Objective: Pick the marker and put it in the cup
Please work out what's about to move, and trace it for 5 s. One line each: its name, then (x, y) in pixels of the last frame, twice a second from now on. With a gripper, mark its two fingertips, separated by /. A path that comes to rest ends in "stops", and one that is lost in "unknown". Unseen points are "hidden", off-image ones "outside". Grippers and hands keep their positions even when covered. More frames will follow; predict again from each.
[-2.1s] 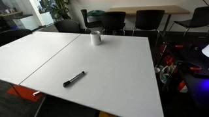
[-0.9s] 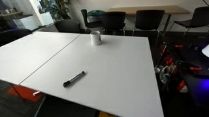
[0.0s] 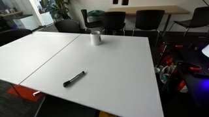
gripper: (115, 4)/(124, 5) (104, 18)/(113, 24) (97, 28)/(106, 36) (95, 32)/(104, 40) (93, 36)/(102, 44) (83, 44)/(91, 54) (77, 54)/(85, 63) (76, 61)/(84, 70) (73, 65)/(81, 75) (73, 70)/(80, 80) (75, 70)/(83, 79)

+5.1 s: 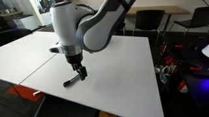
black and silver marker: (74, 79) (74, 79) (74, 79) (74, 79) (74, 79) (72, 72) (71, 62) (70, 51) (78, 44) (88, 37) (97, 31)
gripper: (75, 70)/(83, 79) (76, 71)/(83, 79) (75, 72)/(82, 80) (76, 74)/(81, 79) (77, 76)/(79, 78) (72, 73)/(73, 75) (67, 60)/(67, 62) (73, 50)/(73, 52) (85, 42)/(85, 44) (97, 34)/(96, 36) (100, 31)/(100, 32)

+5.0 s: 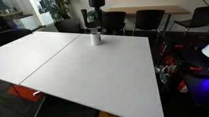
black and silver marker: (97, 31) (90, 27) (89, 18) (90, 13) (90, 11) (91, 11) hidden hidden hidden hidden hidden
gripper: (100, 31)/(100, 32) (93, 27)/(92, 29) (92, 19)/(91, 20) (93, 15)/(92, 16) (93, 14)/(91, 15) (93, 13)/(91, 15) (93, 14)/(91, 15) (94, 13)/(92, 14) (97, 17)/(95, 18) (97, 21)/(95, 22) (98, 25)/(96, 25)

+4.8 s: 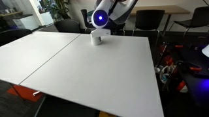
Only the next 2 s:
gripper: (98, 23)/(96, 24) (97, 27)/(95, 27) (95, 30)/(93, 30) (95, 27)/(87, 28) (96, 15)/(85, 16)

